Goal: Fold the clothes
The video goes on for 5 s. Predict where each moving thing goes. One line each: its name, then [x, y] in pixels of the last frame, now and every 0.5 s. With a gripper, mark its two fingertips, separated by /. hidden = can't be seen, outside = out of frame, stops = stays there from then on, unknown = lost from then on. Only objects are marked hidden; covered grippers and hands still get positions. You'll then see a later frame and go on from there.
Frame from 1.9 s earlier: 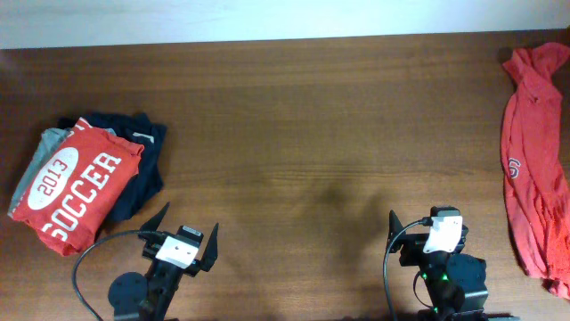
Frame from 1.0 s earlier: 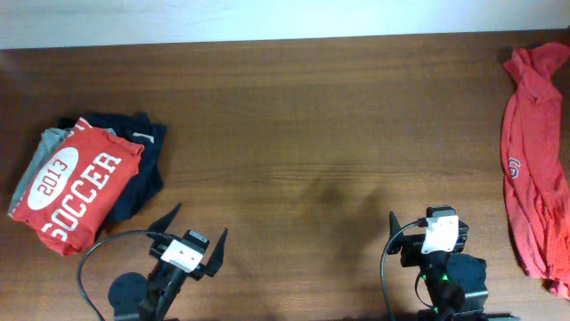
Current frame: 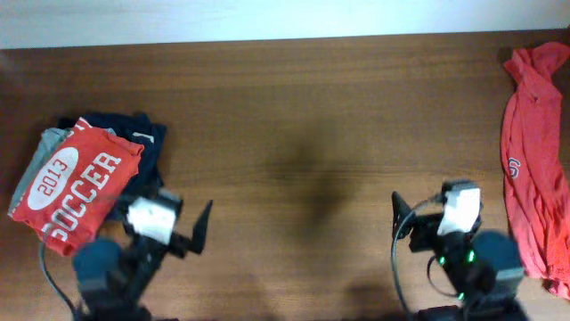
red McKinney Boyd soccer T-shirt: [538, 169] [538, 169] [538, 169] [538, 169] [538, 169] [527, 158] [516, 147] [505, 136] [416, 135] [381, 140] [367, 153]
robot's left gripper: [158, 181]/[207, 200] [168, 119]/[210, 133] [181, 125]/[218, 136] [178, 137]/[213, 144] [174, 137]/[210, 143] [171, 138]/[207, 143] [171, 138]/[205, 142] [170, 133]/[204, 138] [161, 130]/[203, 138] [191, 136]/[221, 146] [186, 134]/[217, 143]
robot's right gripper: [395, 193]/[442, 188] [388, 130]/[436, 129] [491, 68]/[526, 98] [534, 85]/[547, 119] [532, 87]/[537, 118] [534, 98]/[535, 110] [535, 87]/[535, 88] [481, 34]/[481, 34] [344, 75]/[344, 75] [312, 114]/[312, 114] [307, 133]/[307, 133]

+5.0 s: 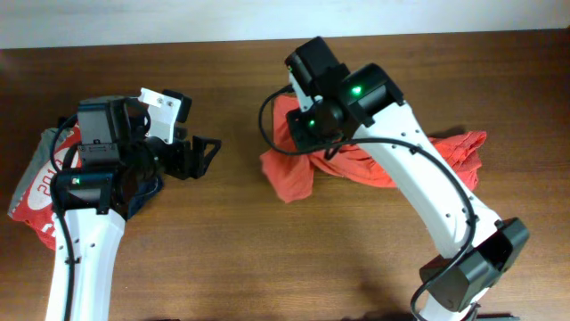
red McKinney Boyd soccer T-shirt: [367, 153] [365, 143] [328, 141] [335, 136] [342, 132] [347, 129] [347, 133] [347, 141] [349, 149] [326, 151] [297, 144]
robot's left gripper: [186, 134]/[217, 143] [187, 131]/[218, 141] [207, 127]/[240, 146] [242, 144]/[273, 166] [268, 143]/[291, 161] [295, 144]/[319, 169] [317, 131]/[326, 141] [277, 114]/[277, 114] [219, 90]/[219, 90] [149, 68]/[149, 68] [91, 43]/[91, 43]
robot's right gripper: [307, 133]/[307, 133] [329, 94]/[329, 94] [360, 47]/[361, 47] [368, 29]/[368, 29] [387, 21]/[388, 21] [392, 21]/[393, 21] [386, 34]/[387, 34] [400, 51]/[400, 51] [435, 70]/[436, 69] [447, 99]/[451, 99] [469, 98]/[469, 98]

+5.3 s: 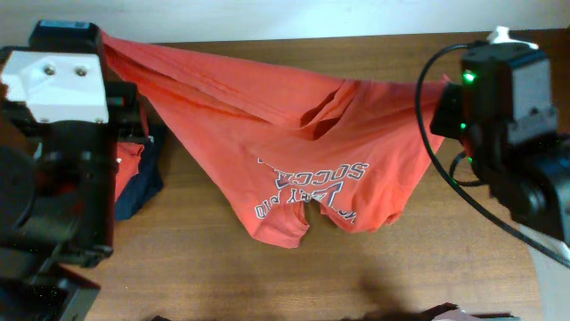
red McKinney Boyd soccer T-shirt: [292, 138] [266, 139] [260, 166] [279, 185] [313, 181] [321, 175] stops
robot's left gripper: [88, 36]/[88, 36] outside outside outside outside outside [53, 43]/[124, 43] [139, 123]/[180, 119] [194, 207]/[224, 203] [199, 223]/[228, 218] [215, 207]/[220, 206]
robot's right gripper: [467, 92]/[467, 92] [523, 106]/[523, 106] [564, 130]/[565, 130] [501, 115]/[502, 115] [433, 59]/[437, 59] [447, 65]/[497, 76] [487, 88]/[545, 108] [450, 139]/[496, 157] [402, 220]/[439, 236] [390, 235]/[423, 251] [400, 138]/[400, 138]

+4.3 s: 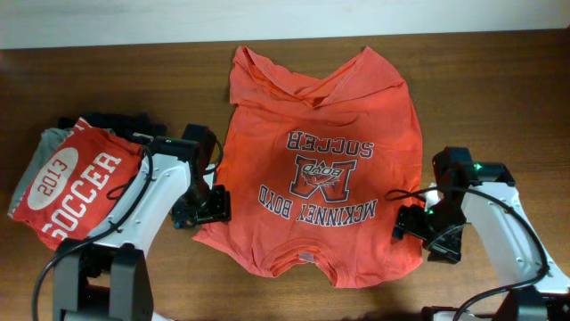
red McKinney Boyd soccer T-shirt: [321, 175] [321, 175] [321, 175] [321, 175] [320, 179] [315, 192] [305, 209] [305, 209] [305, 209] [305, 209] [310, 200]
robot's left gripper: [196, 228]/[226, 223] [215, 207]/[221, 205] [217, 202]/[221, 201] [236, 179]/[241, 179] [242, 173]/[242, 173] [220, 233]/[220, 233] [212, 161]/[212, 161] [224, 141]/[227, 141] stops
robot's right gripper: [392, 241]/[428, 258] [398, 177]/[399, 177] [397, 117]/[397, 117] [389, 168]/[389, 168] [390, 181]/[391, 181] [394, 224]/[394, 224] [404, 132]/[405, 132] [378, 96]/[396, 101] [370, 81]/[389, 87] [372, 96]/[375, 96] [412, 79]/[412, 79]

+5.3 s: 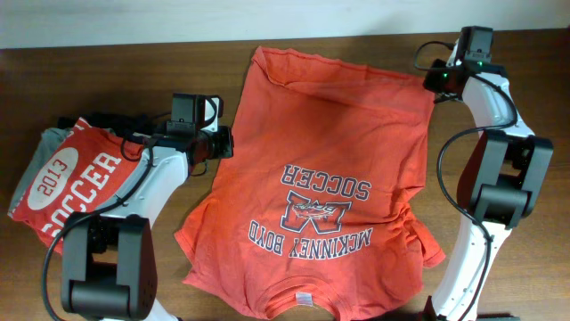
red McKinney Boyd soccer T-shirt: [316, 189] [316, 189] [316, 189] [316, 189] [318, 188] [319, 188] [319, 188] [324, 188] [340, 187] [373, 185] [375, 183]
robot's left gripper: [224, 141]/[228, 141] [223, 137]/[229, 136] [228, 148]/[235, 148] [242, 156]/[248, 156] [242, 156]/[248, 156] [240, 157]/[249, 158] [236, 158]/[244, 158] [233, 132]/[246, 132] [231, 130]/[246, 130] [231, 136]/[249, 137] [243, 158]/[260, 161]
robot's right gripper: [428, 80]/[440, 85] [410, 89]/[417, 92] [409, 107]/[412, 108] [419, 108]/[422, 109] [450, 118]/[452, 119] [504, 146]/[504, 147] [433, 101]/[433, 101] [412, 97]/[413, 97] [458, 115]/[458, 115] [513, 151]/[513, 151] [512, 96]/[523, 106]

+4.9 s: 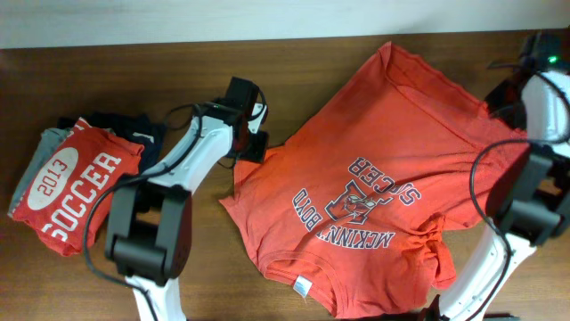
red McKinney Boyd soccer T-shirt: [374, 185] [376, 178] [363, 166] [333, 152] [331, 152] [331, 152] [331, 152] [320, 147] [312, 144] stops
robot's left gripper: [244, 152]/[262, 155] [249, 153]/[249, 153] [233, 80]/[233, 80] [185, 68]/[207, 68] [208, 102]/[221, 103] [241, 149]/[246, 149] [233, 119]/[233, 119] [208, 100]/[208, 100] [193, 57]/[202, 56] [194, 62]/[205, 62] [214, 66]/[225, 67]
robot's right gripper: [500, 113]/[510, 121] [517, 88]/[529, 98] [507, 91]/[519, 101] [478, 87]/[493, 97] [461, 107]/[481, 116] [450, 119]/[469, 128] [449, 118]/[468, 128] [449, 119]/[468, 128] [447, 119]/[468, 129] [453, 146]/[473, 157] [480, 164]/[480, 164]

